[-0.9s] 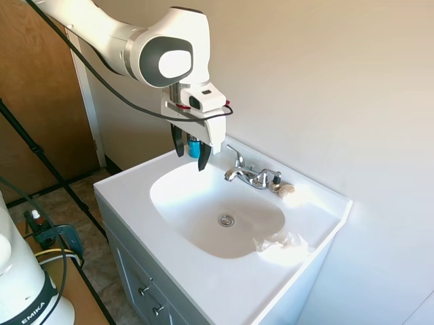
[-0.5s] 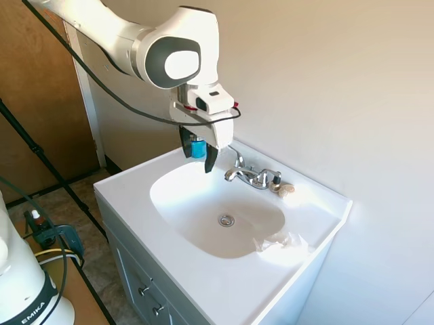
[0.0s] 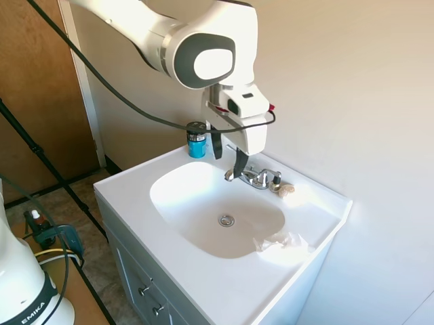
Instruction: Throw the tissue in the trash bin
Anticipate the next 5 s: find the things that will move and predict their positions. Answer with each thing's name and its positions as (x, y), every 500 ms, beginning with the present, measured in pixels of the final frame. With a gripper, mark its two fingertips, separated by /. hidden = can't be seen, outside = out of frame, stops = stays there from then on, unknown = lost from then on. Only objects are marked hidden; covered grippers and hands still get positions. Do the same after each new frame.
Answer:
crumpled white tissue: (283, 248) (283, 248) (283, 248) (283, 248) (283, 248) (282, 245) (276, 219) (267, 182) (218, 134) (170, 115) hidden
gripper: (238, 176)/(221, 159) (274, 207)/(258, 184) (291, 232)/(275, 207) (290, 250)/(276, 224) (288, 256)/(274, 230) (284, 251)/(275, 234) (280, 241)/(277, 235) (275, 197)/(275, 197) (223, 123)/(223, 123) (173, 110)/(173, 110) (150, 129)/(150, 129)

